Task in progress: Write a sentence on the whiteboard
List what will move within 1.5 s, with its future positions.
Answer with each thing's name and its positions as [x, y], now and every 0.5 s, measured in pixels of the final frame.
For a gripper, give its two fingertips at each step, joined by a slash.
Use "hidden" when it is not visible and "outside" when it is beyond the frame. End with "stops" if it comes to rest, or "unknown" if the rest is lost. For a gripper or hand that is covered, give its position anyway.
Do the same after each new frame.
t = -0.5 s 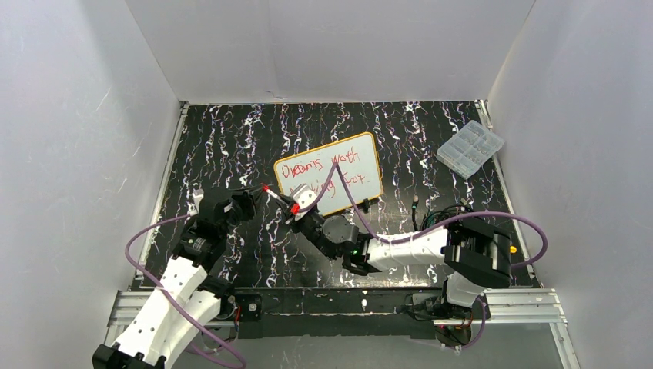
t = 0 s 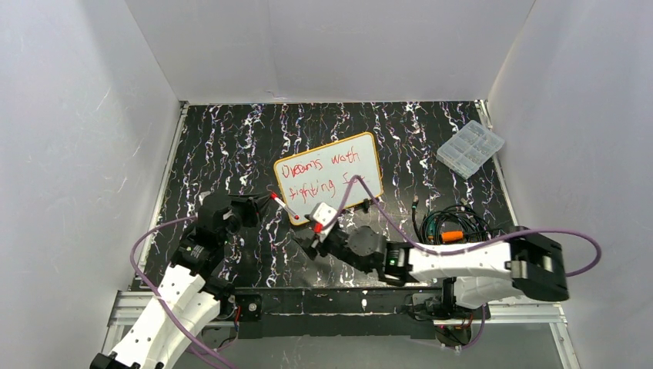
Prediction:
white marker with red cap: [285, 206] [271, 217] [268, 221] [276, 220]
robot's left gripper: [270, 194]/[269, 191] [255, 198]/[256, 197] [256, 197]/[261, 195] [230, 175]/[261, 166]
robot's right gripper: [291, 233]/[304, 214] [332, 206]/[359, 187] [388, 173]/[417, 171] [415, 158]/[445, 162]

